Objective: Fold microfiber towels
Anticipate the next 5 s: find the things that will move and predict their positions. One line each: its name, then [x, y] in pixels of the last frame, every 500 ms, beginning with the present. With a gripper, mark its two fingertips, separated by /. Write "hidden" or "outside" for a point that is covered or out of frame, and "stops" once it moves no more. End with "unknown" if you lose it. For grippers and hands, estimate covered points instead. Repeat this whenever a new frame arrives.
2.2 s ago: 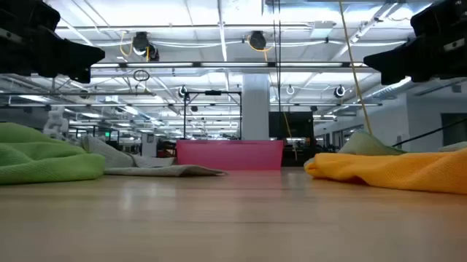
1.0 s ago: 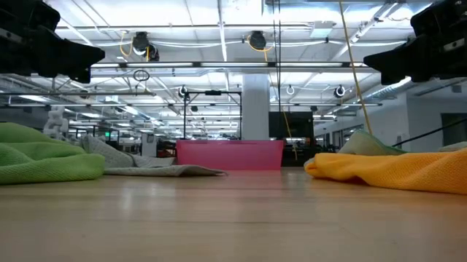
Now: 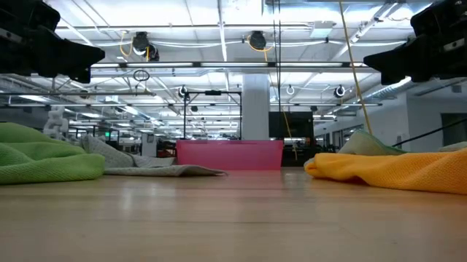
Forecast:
robot's left gripper: [102, 57]/[99, 55] [102, 57]/[99, 55] [103, 55]/[99, 53] [103, 54]/[99, 52] [106, 53]/[103, 51] [107, 57]/[104, 55] [105, 47]/[102, 44] outside outside [121, 9]/[117, 6] [133, 27]/[129, 25]
robot's right gripper: [366, 73]/[366, 73] [366, 73]/[366, 73] [365, 65]/[365, 65] [361, 62]/[361, 62] [356, 12]/[356, 12] outside outside [330, 4]/[330, 4] [325, 15]/[325, 15] [328, 49]/[328, 49] [371, 103]/[371, 100]

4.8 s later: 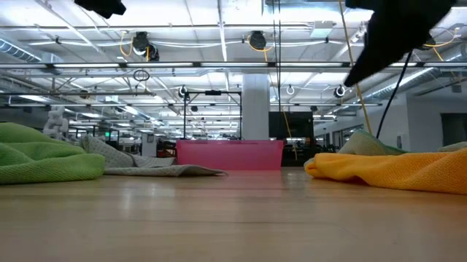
pale green towel with teal trim: [379, 151] [379, 151] [378, 152] [360, 150] [335, 134] [322, 130] [310, 127] [301, 124] stops
robot's left gripper: [125, 14]/[121, 11] [147, 47]/[144, 46] [160, 65]/[158, 65] [178, 37]/[177, 36] [232, 47]/[232, 47] [283, 75]/[291, 75] [273, 100]/[311, 112] [248, 78]/[284, 96] [254, 56]/[284, 69] [261, 118]/[297, 144] [243, 100]/[265, 137]
robot's right gripper: [347, 85]/[347, 85] [380, 134]/[379, 128] [380, 155]/[380, 147] [346, 143]/[346, 143] [303, 62]/[303, 63] [291, 39]/[291, 39] [271, 37]/[271, 37] [271, 40]/[272, 40] [272, 44]/[272, 45] [270, 43]/[271, 43] [269, 39]/[269, 39]

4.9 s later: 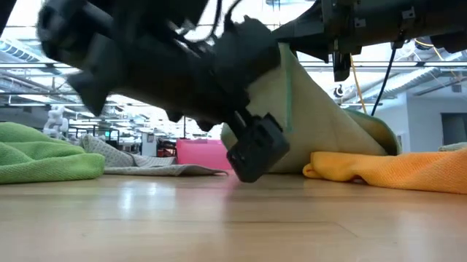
pale green towel with teal trim: [301, 126] [304, 126] [306, 127] [307, 127] [304, 128] [281, 126] [257, 141] [256, 142] [256, 144] [256, 146] [260, 145]
robot's left gripper: [248, 102]/[273, 137] [229, 58]/[252, 93] [250, 51]/[271, 85] [275, 75]/[281, 86] [269, 80]/[269, 81] [199, 89]/[199, 89] [165, 103]/[165, 104] [165, 107]/[164, 108] [163, 111]/[163, 111] [166, 112]/[166, 112] [169, 113]/[169, 114]
robot's right gripper: [270, 40]/[270, 40] [270, 51]/[271, 51] [271, 54]/[271, 55] [271, 54]/[271, 55] [272, 63]/[272, 63] [283, 62]/[282, 73] [331, 122]/[327, 122] [304, 121]/[307, 119] [296, 148]/[292, 138] [300, 158]/[296, 154] [285, 118]/[285, 118]

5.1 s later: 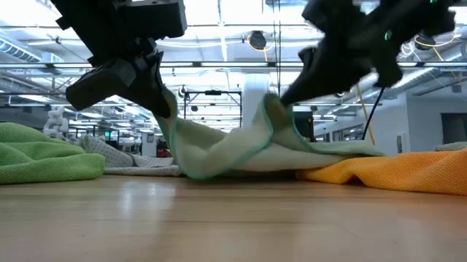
pale green towel with teal trim: [261, 145] [269, 130] [271, 145] [259, 156] [256, 162] [254, 167] [252, 172] [251, 171] [250, 171] [251, 161] [251, 133]
robot's left gripper: [168, 113]/[168, 115] [144, 119]/[143, 121] [121, 99]/[119, 101] [81, 100]/[75, 103] [32, 145]/outside outside outside [28, 120]/outside [41, 142]/outside [72, 157]/[28, 194] outside
robot's right gripper: [282, 100]/[282, 100] [348, 23]/[348, 23] [418, 90]/[418, 90] [461, 137]/[455, 140] [432, 108]/[421, 118] outside outside outside/[462, 191] outside/[438, 168] outside/[433, 199] outside

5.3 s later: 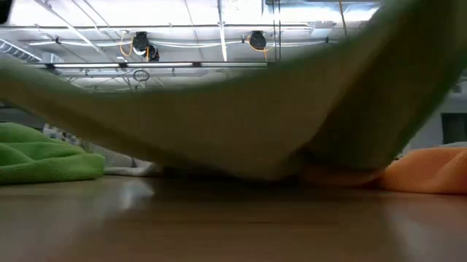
pale green towel with teal trim: [252, 116] [238, 103] [243, 118] [253, 141] [259, 151] [260, 162] [260, 171] stops
robot's left gripper: outside outside outside [112, 75]/[111, 75] [143, 96]/[143, 96] [160, 119]/[160, 120] [170, 115]/[169, 119] [149, 133]/[147, 136] [153, 149]/[157, 144] [153, 164]/[158, 157] [158, 161]/[159, 157]
robot's right gripper: outside outside outside [381, 75]/[381, 75] [362, 92]/[362, 92] [355, 129]/[355, 129] [350, 124]/[351, 123] [342, 126]/[342, 127] [344, 137]/[341, 133] [353, 123]/[350, 124] [354, 121]/[353, 124]

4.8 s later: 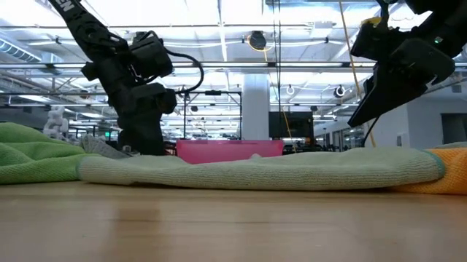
pale green towel with teal trim: [260, 171] [260, 170] [261, 168] [260, 166] [259, 166] [258, 168] [258, 169] [258, 168] [257, 167] [255, 165] [247, 157]
robot's left gripper: [158, 162]/[163, 155] [155, 159]/[155, 159] [157, 149]/[157, 149] [154, 147]/[154, 147] [152, 148]/[152, 148] [154, 147]/[154, 147] [155, 147]/[155, 146] [161, 143]/[160, 143] [163, 132]/[163, 132] [163, 128]/[163, 128] [148, 83]/[148, 83]
robot's right gripper: [354, 121]/[351, 122] [371, 145]/[372, 149] [371, 147]/[371, 164] [371, 129]/[368, 152] [365, 127]/[364, 150] [370, 133]/[371, 156] [360, 138]/[362, 158] [348, 117]/[346, 139] [353, 144]/[354, 161] [353, 152]/[353, 153] [370, 147]/[370, 148]

